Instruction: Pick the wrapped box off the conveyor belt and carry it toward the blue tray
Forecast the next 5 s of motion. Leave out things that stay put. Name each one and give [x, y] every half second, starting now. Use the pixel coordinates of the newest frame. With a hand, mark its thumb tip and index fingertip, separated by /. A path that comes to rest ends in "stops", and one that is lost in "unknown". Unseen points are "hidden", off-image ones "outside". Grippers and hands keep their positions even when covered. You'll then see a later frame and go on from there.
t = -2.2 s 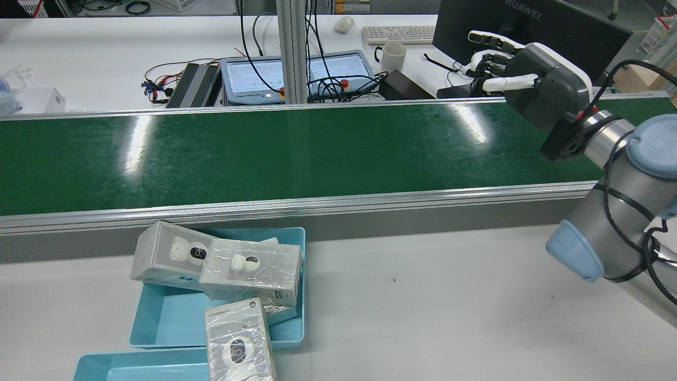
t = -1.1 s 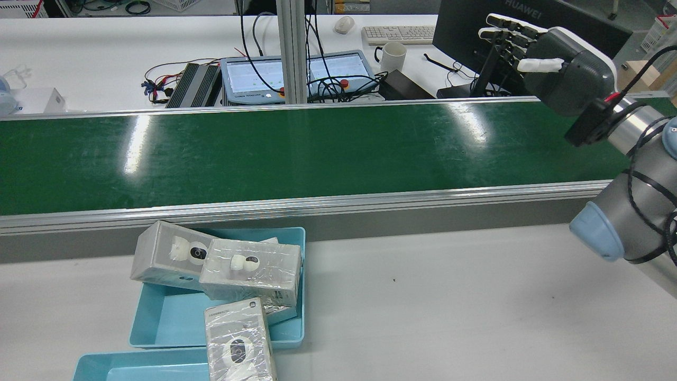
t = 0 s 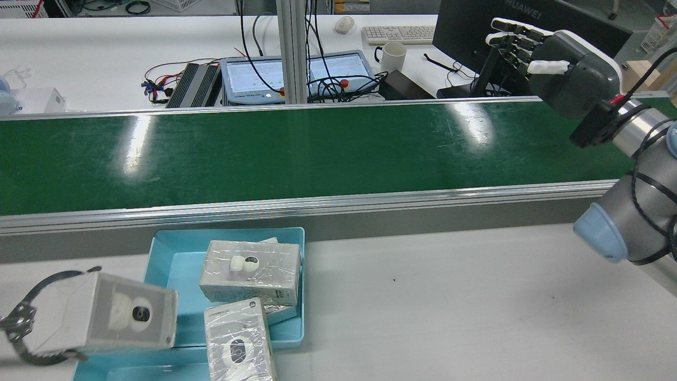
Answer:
tall wrapped white box: hidden hidden [4, 152] [11, 147] [18, 138] [26, 132] [38, 129] [52, 128] [72, 128] [95, 127] [115, 125]
wrapped white box: [104, 314] [101, 338] [98, 361] [113, 375] stops
wrapped white box: [251, 272] [251, 272] [251, 272] [251, 272] [249, 271] [216, 267] [151, 342] [164, 370] [171, 369] stops
small wrapped white box: [268, 279] [268, 279] [268, 279] [268, 279] [268, 279] [268, 279] [268, 279] [268, 279] [268, 279] [266, 279] [248, 280]
five-fingered robot hand: [528, 68]/[492, 22] [525, 70]/[490, 26] [523, 72]/[487, 29] [520, 73]/[485, 31] [517, 73]/[484, 30] [510, 72]/[487, 28] [503, 76]/[490, 24] [504, 82]/[489, 24] [504, 85]/[486, 28] [501, 88]/[480, 33] [471, 89]/[452, 45]

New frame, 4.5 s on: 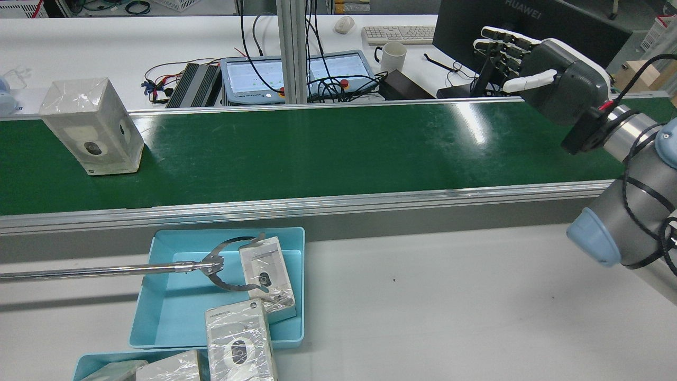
tall wrapped white box: [93, 127] [113, 126] [134, 124] [155, 124] [175, 123] [196, 122] [217, 121] [237, 120] [257, 120] [278, 119] [299, 118]
small wrapped white box: [268, 279] [250, 280] [223, 298] [190, 329] [157, 360] [141, 375] [140, 376] hidden hidden hidden hidden
shiny wrapped white box: [241, 346] [241, 346] [242, 346] [243, 346] [244, 345] [244, 345] [244, 345] [244, 350] [244, 361] [183, 358] [114, 353]
five-fingered robot hand: [504, 88]/[482, 32] [474, 89]/[454, 44] [443, 96]/[426, 54] [412, 105]/[398, 60] [381, 115]/[369, 67] [363, 118]/[354, 69] [359, 116]/[353, 68] [359, 118]/[352, 70] [358, 121]/[350, 74] [355, 123]/[348, 76] [353, 124]/[345, 77]

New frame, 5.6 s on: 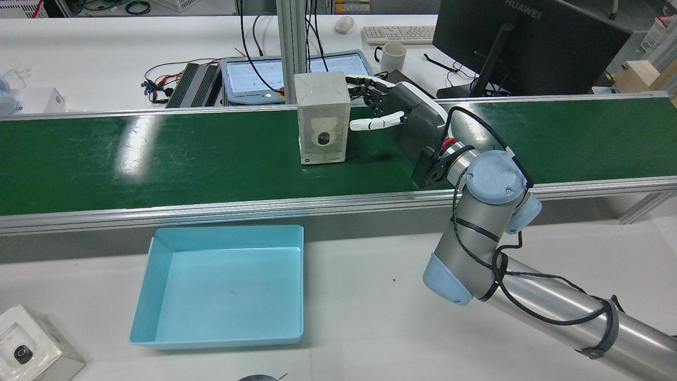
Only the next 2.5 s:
tall wrapped white box: [323, 117] [329, 116] [336, 115] [334, 121] [288, 162] [242, 204]
shiny wrapped white box: [35, 347] [31, 339] [27, 331] [23, 324] stops
five-fingered robot hand: [350, 125]/[342, 79] [346, 120]/[336, 77] [343, 116]/[331, 74] [332, 120]/[319, 78] [283, 168]/[273, 113] [235, 216]/[226, 148]

